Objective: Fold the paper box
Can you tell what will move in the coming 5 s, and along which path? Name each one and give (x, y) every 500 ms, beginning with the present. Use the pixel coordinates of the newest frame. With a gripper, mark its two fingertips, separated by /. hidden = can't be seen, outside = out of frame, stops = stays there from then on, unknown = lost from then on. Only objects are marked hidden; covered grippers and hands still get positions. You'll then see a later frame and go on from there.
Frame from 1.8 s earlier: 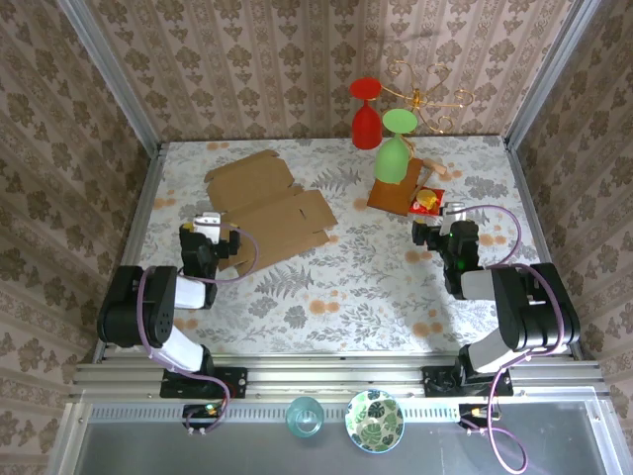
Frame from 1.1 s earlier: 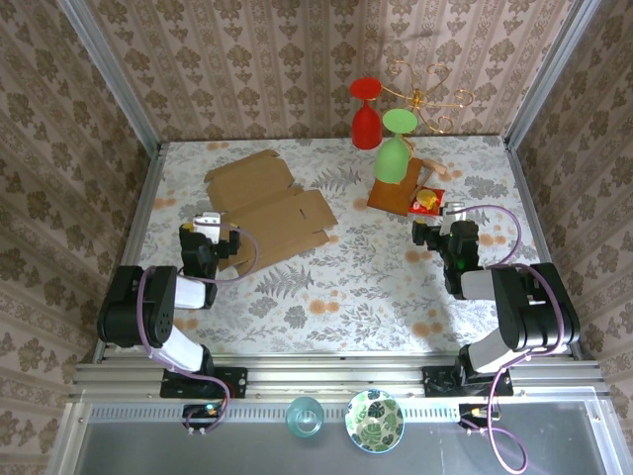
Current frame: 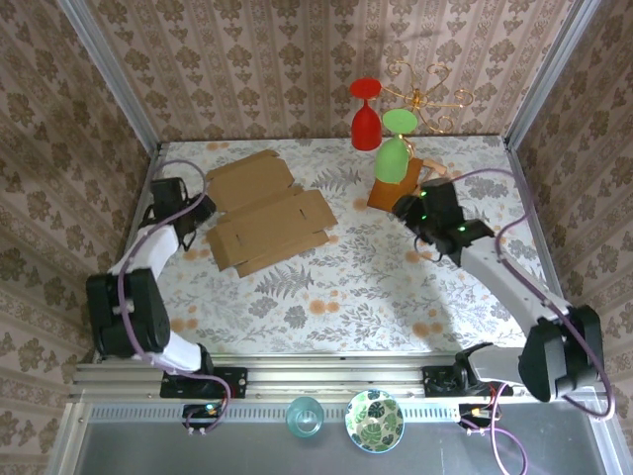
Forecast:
brown cardboard box: (266, 214) (268, 214) (276, 216) (284, 218) (286, 218) (286, 217) (285, 217) (285, 212) (285, 207) (289, 210) (297, 235)
robot's left gripper: (196, 214)/(208, 204) (222, 233)/(228, 228) (237, 239)/(243, 236) (246, 245)/(251, 242) (248, 246)/(253, 243) (248, 246)/(254, 243) (248, 246)/(254, 243) (241, 245)/(252, 238) (206, 205)/(217, 194) (251, 216)/(259, 209) (201, 201)/(210, 190)
robot's right gripper: (399, 206)/(413, 219) (326, 248)/(338, 261) (317, 240)/(326, 255) (338, 233)/(346, 247) (343, 230)/(351, 243) (341, 226)/(346, 237) (334, 227)/(337, 236) (336, 229)/(337, 230) (337, 185)/(337, 185) (332, 140)/(332, 141) (320, 184)/(320, 185)

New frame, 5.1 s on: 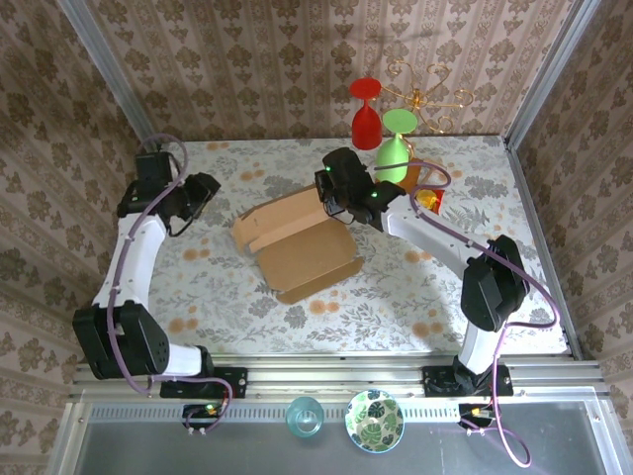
brown cardboard box: (299, 240) (305, 244) (311, 244) (318, 244) (319, 244) (324, 247) stops
robot's left gripper: (208, 200)/(217, 188) (232, 207)/(238, 191) (243, 206)/(258, 202) (258, 215)/(274, 228) (274, 212)/(278, 216) (278, 212)/(278, 213) (279, 213)/(279, 214) (262, 189)/(274, 193) (269, 200)/(276, 192) (280, 213)/(287, 201) (290, 210)/(296, 200)
robot's right gripper: (320, 183)/(320, 184) (325, 190)/(325, 191) (336, 193)/(336, 194) (345, 194)/(345, 195) (346, 193)/(346, 194) (339, 185)/(340, 200) (328, 189)/(328, 195) (332, 202)/(332, 203) stops

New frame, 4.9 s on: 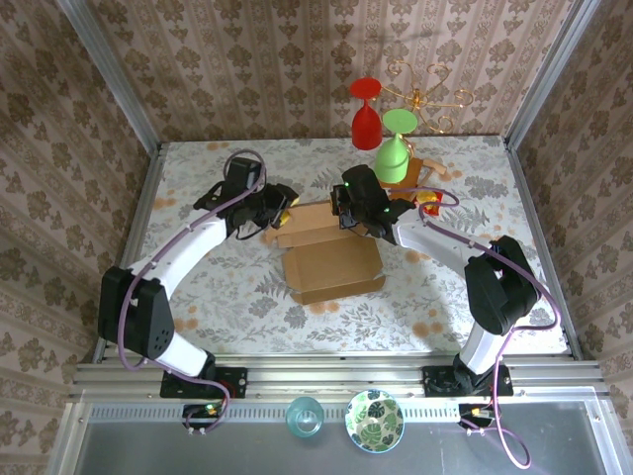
brown cardboard box: (327, 248) (331, 250) (334, 252) (334, 252) (339, 248) (343, 245) (345, 245) (346, 248) stops
robot's left gripper: (289, 213)/(296, 200) (289, 212)/(293, 204) (238, 238)/(239, 237) (276, 244)/(276, 242) (285, 237)/(285, 233) (295, 234)/(296, 230) (305, 239)/(306, 233) (298, 248)/(302, 241) (259, 253)/(264, 244) (250, 242)/(254, 237) (276, 239)/(283, 240)
robot's right gripper: (333, 199)/(333, 199) (334, 202)/(334, 203) (349, 204)/(349, 204) (350, 201)/(350, 202) (358, 196)/(358, 197) (361, 193)/(361, 194) (361, 190)/(361, 190) (362, 194)/(362, 195) (352, 196)/(352, 197) (340, 200)/(340, 201) (340, 204)/(341, 204)

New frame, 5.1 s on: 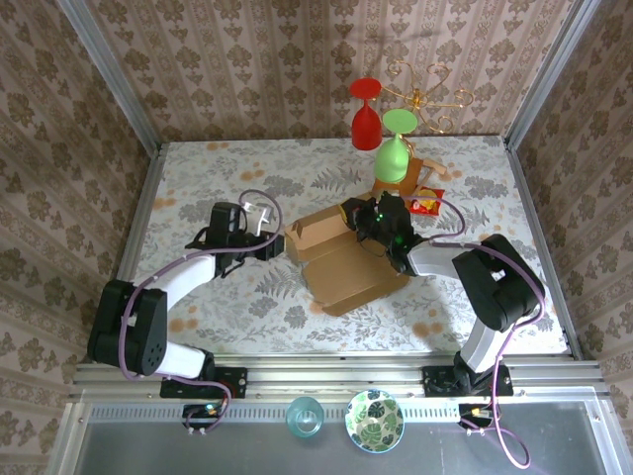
brown cardboard box: (347, 252) (349, 252) (350, 251) (351, 249) (350, 243) (348, 239) (346, 237) (345, 236) (350, 236) (365, 238) (380, 239)
robot's left gripper: (278, 240)/(285, 241) (287, 244)/(294, 249) (296, 246)/(301, 251) (305, 243)/(311, 247) (303, 237)/(311, 241) (306, 231)/(314, 234) (307, 228)/(316, 231) (304, 223)/(313, 226) (301, 222)/(309, 224) (295, 221)/(305, 225) (289, 224)/(298, 226)
robot's right gripper: (341, 204)/(341, 204) (341, 203)/(341, 204) (341, 201)/(341, 202) (342, 200)/(342, 200) (344, 198)/(344, 199) (345, 195)/(345, 196) (345, 193)/(345, 194) (347, 192)/(347, 193) (346, 191)/(346, 192) (360, 211)/(360, 212) (384, 194)/(384, 194)

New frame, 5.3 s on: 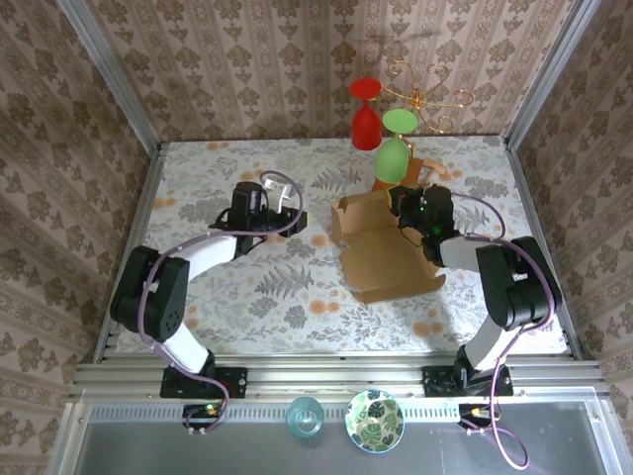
robot's left gripper: (301, 214)/(309, 216) (329, 224)/(336, 229) (337, 229)/(343, 234) (347, 231)/(352, 236) (348, 228)/(354, 234) (348, 222)/(355, 227) (343, 220)/(351, 226) (331, 214)/(338, 224) (340, 214)/(346, 224) (349, 214)/(355, 220) (345, 209)/(355, 215)

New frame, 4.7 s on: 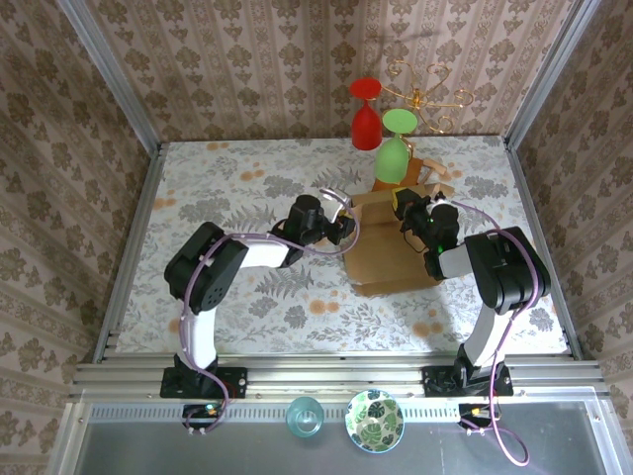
brown cardboard box: (392, 237) (392, 235) (395, 233) (392, 233) (385, 233) (368, 236) (341, 234) (306, 224) (292, 219) stops
robot's left gripper: (345, 211)/(354, 217) (348, 208)/(354, 211) (353, 204)/(354, 205) (351, 203)/(356, 205) (349, 204)/(351, 204) (327, 204)/(328, 204) (302, 209)/(304, 210) (253, 202)/(255, 202) (234, 203)/(236, 203) (236, 207)/(237, 207) (240, 206)/(241, 206)
robot's right gripper: (393, 190)/(393, 191) (395, 189)/(395, 189) (399, 186)/(399, 187) (396, 187)/(396, 187) (394, 188)/(394, 189) (409, 186)/(407, 203) (417, 190)/(419, 204) (369, 186)/(375, 197) (345, 195)/(347, 199) (332, 184)/(335, 190) (330, 188)/(332, 192)

